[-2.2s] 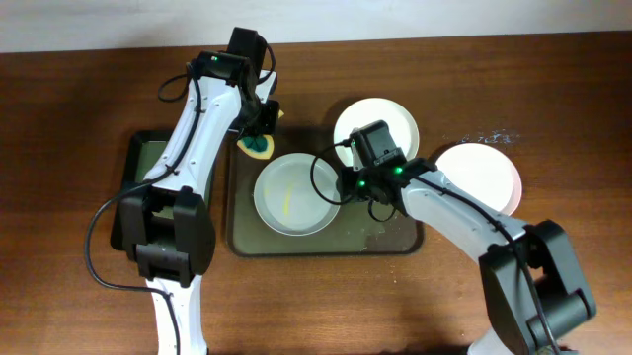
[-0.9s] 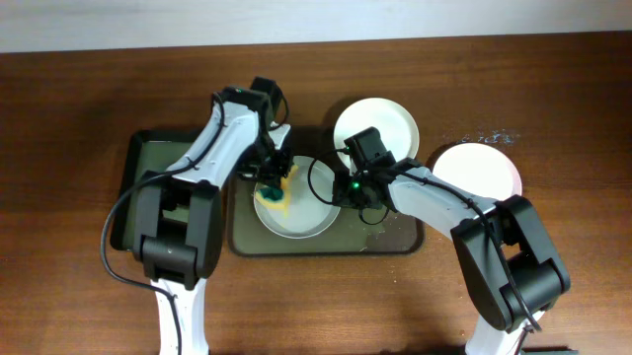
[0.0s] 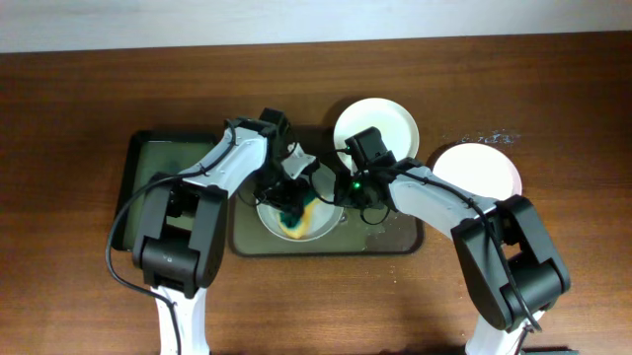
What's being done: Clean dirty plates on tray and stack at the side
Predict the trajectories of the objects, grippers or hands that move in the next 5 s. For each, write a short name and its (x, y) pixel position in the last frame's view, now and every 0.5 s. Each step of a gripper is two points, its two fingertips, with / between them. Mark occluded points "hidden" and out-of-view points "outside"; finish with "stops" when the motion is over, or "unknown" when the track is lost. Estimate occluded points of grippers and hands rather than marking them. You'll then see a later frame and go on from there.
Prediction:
green and yellow sponge: (296, 212) (267, 176) (269, 180) (271, 184) (266, 168) (262, 151) stops
pale blue plate: (300, 200) (291, 185) (292, 190) (292, 194) (293, 192) (294, 189) (304, 190) (319, 178) (333, 154) (343, 160) (396, 169)
robot's left gripper: (300, 213)/(300, 213) (260, 171)/(260, 171) (304, 181)/(304, 181) (267, 182)/(267, 182) (306, 181)/(306, 181) (266, 161)/(266, 161) (255, 142)/(255, 142) stops
robot's right gripper: (340, 196)/(341, 196) (335, 191)/(335, 191) (337, 192)/(338, 192) (337, 192)/(337, 193) (337, 193)/(338, 193) (337, 193)/(337, 193) (343, 198)/(343, 198) (353, 172)/(353, 172) (362, 151)/(362, 151) (364, 164)/(364, 164) (444, 149)/(444, 149)

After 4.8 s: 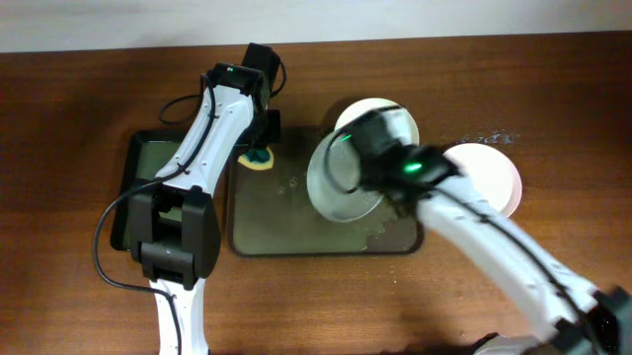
green and yellow sponge: (259, 148) (259, 148) (259, 148) (260, 150) (265, 154) (265, 154) (265, 154) (266, 152) (266, 152) (280, 155) (309, 178)
pale blue plate: (346, 176) (471, 160) (480, 182) stops
cream white plate: (376, 138) (376, 138) (376, 138) (376, 138) (376, 138) (372, 168) (354, 193) (354, 193) (341, 189) (328, 179) (331, 177)
robot's left gripper: (258, 144)/(258, 144) (258, 144)/(258, 144) (258, 144)/(258, 144) (258, 144)/(258, 144) (266, 150)/(266, 150) (266, 151)/(266, 151) (266, 151)/(266, 151) (267, 148)/(267, 148) (267, 147)/(267, 147) (284, 151)/(284, 151) (311, 174)/(311, 174)
robot's right gripper: (393, 159)/(394, 159) (520, 172)/(520, 172) (510, 188)/(530, 202) (429, 145)/(449, 153) (382, 166)/(395, 171) (357, 201)/(366, 203) (346, 195)/(360, 197) (393, 194)/(409, 198) (377, 195)/(381, 196) (368, 185)/(368, 185) (370, 184)/(370, 184)

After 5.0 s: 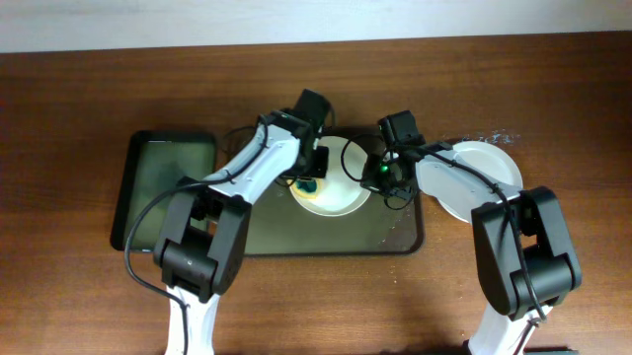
green and yellow sponge: (309, 178) (309, 177) (309, 175) (332, 182) (306, 174) (296, 171) (294, 171) (296, 182) (301, 161) (283, 143) (280, 143)
cream white plate: (331, 177) (326, 181) (321, 185) (321, 187) (316, 189) (317, 188) (319, 185) (316, 192) (320, 187) (334, 188) (366, 174)
robot's left gripper: (311, 174)/(311, 174) (345, 182)/(345, 182) (304, 166)/(304, 166) (342, 194)/(342, 194) (296, 163)/(296, 163) (320, 203)/(320, 203) (290, 168)/(290, 168) (300, 195)/(300, 195) (300, 164)/(300, 164) (281, 140)/(281, 140) (281, 135)/(281, 135)
robot's right gripper: (370, 184)/(370, 184) (373, 186)/(373, 186) (362, 194)/(362, 194) (361, 198)/(361, 198) (359, 196)/(359, 196) (359, 200)/(360, 200) (359, 199)/(359, 199) (357, 202)/(357, 202) (359, 201)/(359, 201) (368, 204)/(368, 204) (412, 178)/(412, 178)

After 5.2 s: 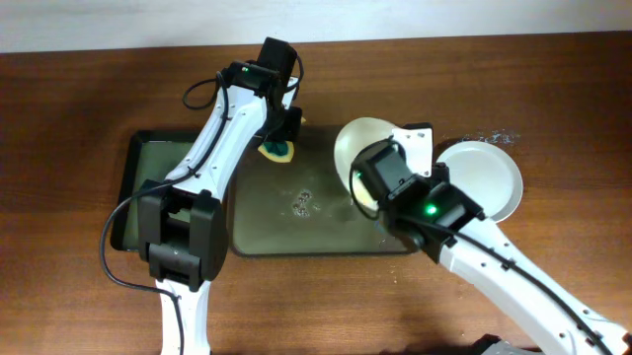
green and yellow sponge: (280, 142) (280, 142) (280, 142) (280, 143) (268, 150) (188, 164) (170, 196) stops
cream white plate: (376, 165) (391, 142) (378, 166) (428, 165) (471, 177) (476, 181) stops
robot's left gripper: (281, 135)/(281, 135) (281, 135)/(281, 135) (281, 135)/(281, 135) (280, 137)/(280, 137) (275, 141)/(275, 141) (179, 158)/(179, 158) (155, 198)/(187, 191) (139, 122)/(191, 114) (143, 99)/(200, 94) stops
robot's right gripper: (423, 168)/(423, 168) (429, 155)/(430, 155) (416, 164)/(416, 164) (466, 179)/(466, 179) (510, 201)/(523, 213) (484, 154)/(522, 172) (457, 155)/(497, 169) (475, 135)/(521, 147) (509, 162)/(577, 171) (509, 173)/(578, 180) (478, 183)/(539, 181)

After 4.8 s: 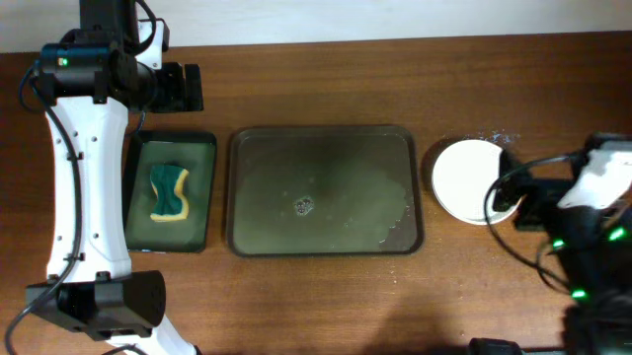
robot's left gripper: (144, 99)/(200, 94) (144, 99)/(200, 94) (144, 99)/(200, 94) (144, 99)/(200, 94) (144, 99)/(200, 94) (137, 117)/(197, 112) (151, 233)/(210, 231) (152, 233)/(209, 231) (170, 207)/(225, 214) (177, 215)/(232, 224) (174, 215)/(230, 224)
robot's right gripper: (500, 151)/(566, 153) (441, 208)/(493, 199) (433, 219)/(482, 210) stops

